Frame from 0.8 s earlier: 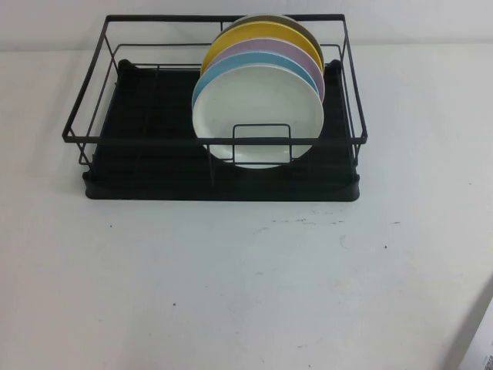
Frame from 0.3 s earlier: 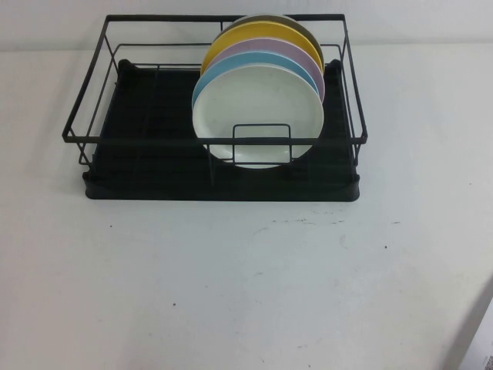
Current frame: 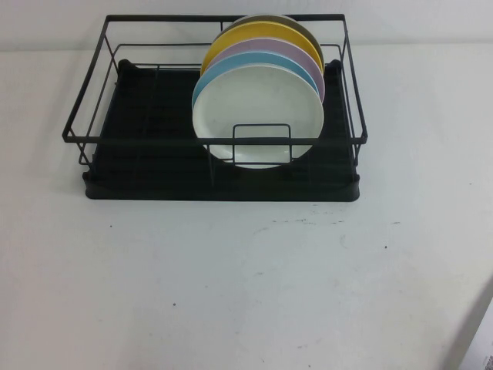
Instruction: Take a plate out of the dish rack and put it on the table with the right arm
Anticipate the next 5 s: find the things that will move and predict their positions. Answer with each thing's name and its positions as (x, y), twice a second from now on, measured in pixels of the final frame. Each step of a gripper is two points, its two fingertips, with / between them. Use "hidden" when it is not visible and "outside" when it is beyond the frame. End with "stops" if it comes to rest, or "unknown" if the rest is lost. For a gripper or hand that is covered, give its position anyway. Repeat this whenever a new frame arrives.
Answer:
robot's right gripper: outside outside outside outside (383, 116)/(383, 116) (317, 74)/(322, 70) (289, 80)/(305, 63) (289, 87)/(302, 71) (287, 87)/(298, 70) (290, 96)/(301, 80) (294, 95)/(299, 88)

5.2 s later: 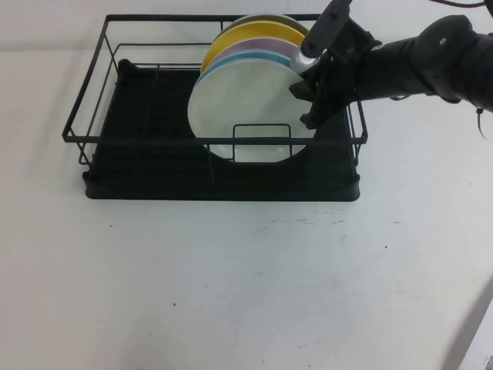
white plate: (253, 111) (263, 32) (260, 129) (256, 226) (254, 248) (252, 251) stops
robot's right gripper: (297, 88)/(300, 84) (332, 0)/outside (350, 139)/(355, 138) (314, 239)/(319, 240) (306, 252)/(312, 253) (309, 247)/(330, 252) (376, 211)/(377, 211) (474, 237)/(474, 237) outside outside outside

